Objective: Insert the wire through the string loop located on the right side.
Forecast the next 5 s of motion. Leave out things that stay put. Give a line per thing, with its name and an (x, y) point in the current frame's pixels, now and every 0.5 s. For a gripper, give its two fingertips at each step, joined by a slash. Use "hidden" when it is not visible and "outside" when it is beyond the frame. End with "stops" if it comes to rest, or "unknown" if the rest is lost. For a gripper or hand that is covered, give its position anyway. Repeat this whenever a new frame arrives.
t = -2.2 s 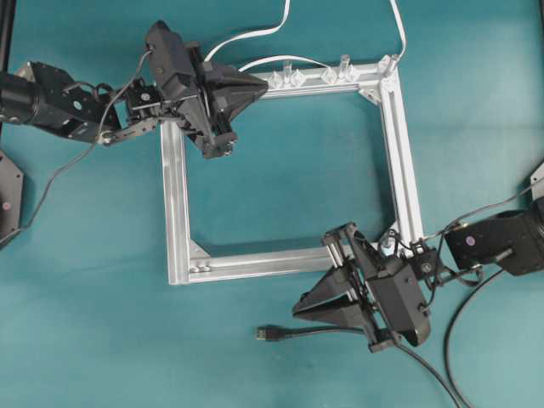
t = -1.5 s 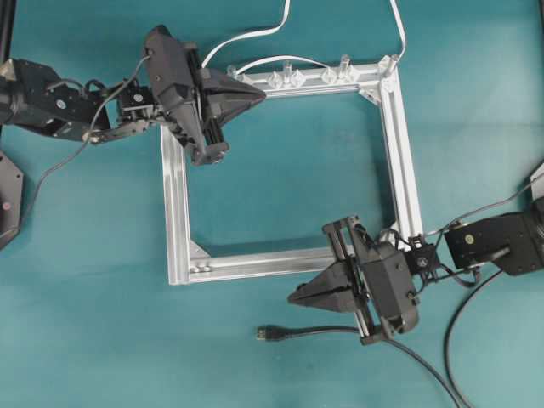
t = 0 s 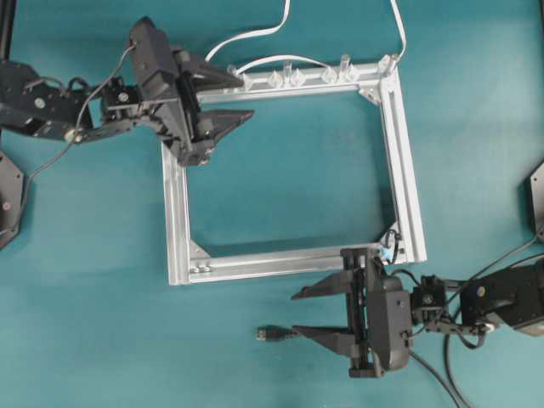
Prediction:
black USB wire: (367, 334) (367, 334) (367, 334) (367, 334) (368, 341) (369, 345) (379, 339) (390, 332) (392, 332) (425, 321) (458, 309)
robot's left gripper: (238, 78)/(254, 119) (234, 78)/(249, 120) (234, 81)/(249, 122) (235, 85)/(251, 127) (237, 91)/(252, 133) (237, 92)/(252, 134) (237, 92)/(252, 134) (237, 93)/(251, 135) (236, 95)/(250, 137) (236, 99)/(250, 140) (235, 108)/(248, 150)
robot's right gripper: (295, 335)/(294, 294) (292, 343)/(291, 305) (292, 354)/(291, 316) (290, 355)/(289, 318) (295, 345)/(294, 338) (294, 345)/(293, 338) (294, 339)/(293, 332) (304, 335)/(302, 328) (305, 334)/(303, 327) (330, 326)/(329, 319) (374, 311)/(372, 304)

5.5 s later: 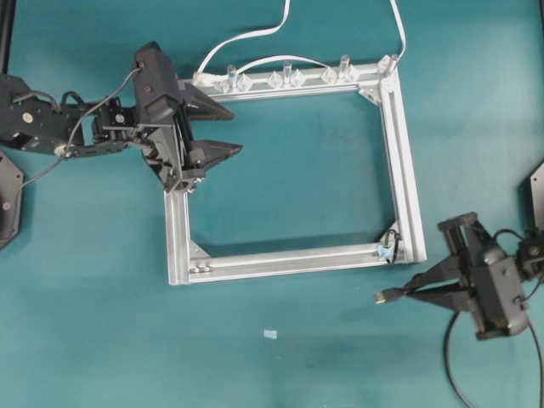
black USB wire: (491, 298) (478, 274) (480, 269) (481, 268) (476, 252) (473, 237) (474, 235) (474, 235) (474, 237) (489, 250) (494, 261)
robot's left gripper: (229, 112)/(242, 153) (230, 110)/(243, 152) (230, 110)/(243, 152) (231, 109)/(244, 151) (231, 109)/(244, 151) (232, 109)/(245, 151) (232, 109)/(245, 151) (232, 109)/(245, 151) (233, 111)/(245, 154) (234, 113)/(246, 155) (237, 122)/(248, 165)
robot's right gripper: (410, 295)/(408, 288) (440, 281)/(438, 274) (448, 277)/(446, 270) (449, 276)/(447, 269) (443, 256)/(441, 249) (441, 242)/(439, 234) (443, 240)/(441, 233) (443, 240)/(441, 233) (443, 242)/(442, 234) (425, 244)/(424, 237) (398, 246)/(397, 239)

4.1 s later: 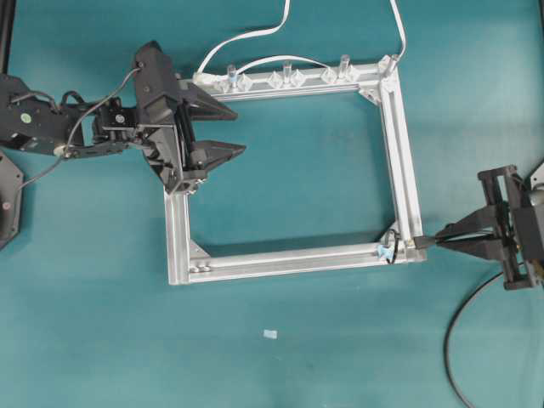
black USB wire: (474, 237) (493, 253) (491, 262) (484, 264) stops
robot's left gripper: (233, 112)/(245, 155) (235, 115)/(247, 157) (237, 123)/(248, 166) (243, 144)/(250, 189) (270, 210)/(270, 258) (274, 223)/(273, 270) (307, 222)/(308, 268) (362, 215)/(365, 261) (374, 225)/(377, 258) (375, 237)/(376, 253) (376, 239)/(377, 254)
robot's right gripper: (442, 242)/(440, 235) (419, 243)/(418, 236) (393, 248)/(392, 241) (390, 249)/(389, 242) (389, 248)/(388, 241) (389, 248)/(388, 241) (389, 247)/(388, 240) (388, 246)/(387, 239) (388, 246)/(387, 239) (388, 245)/(387, 238) (392, 249)/(392, 242)

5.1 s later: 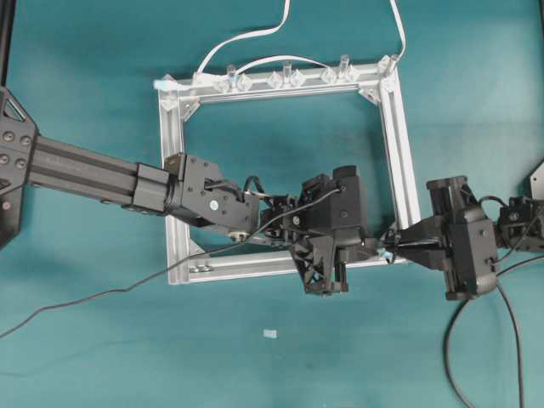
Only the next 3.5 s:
black USB wire: (481, 264) (472, 263) (463, 262) (436, 259) (394, 250) (364, 243) (348, 240) (338, 241)
robot's left gripper: (376, 239)/(377, 254) (375, 240)/(376, 255) (362, 238)/(363, 254) (323, 233)/(324, 249) (249, 238)/(249, 254) (209, 234)/(208, 249) (157, 255)/(155, 271) (133, 252)/(132, 275)
robot's right gripper: (393, 250)/(392, 243) (392, 251)/(391, 244) (404, 272)/(398, 221) (414, 268)/(408, 217) (414, 268)/(408, 217) (415, 267)/(409, 217) (414, 267)/(408, 217) (410, 265)/(404, 215)

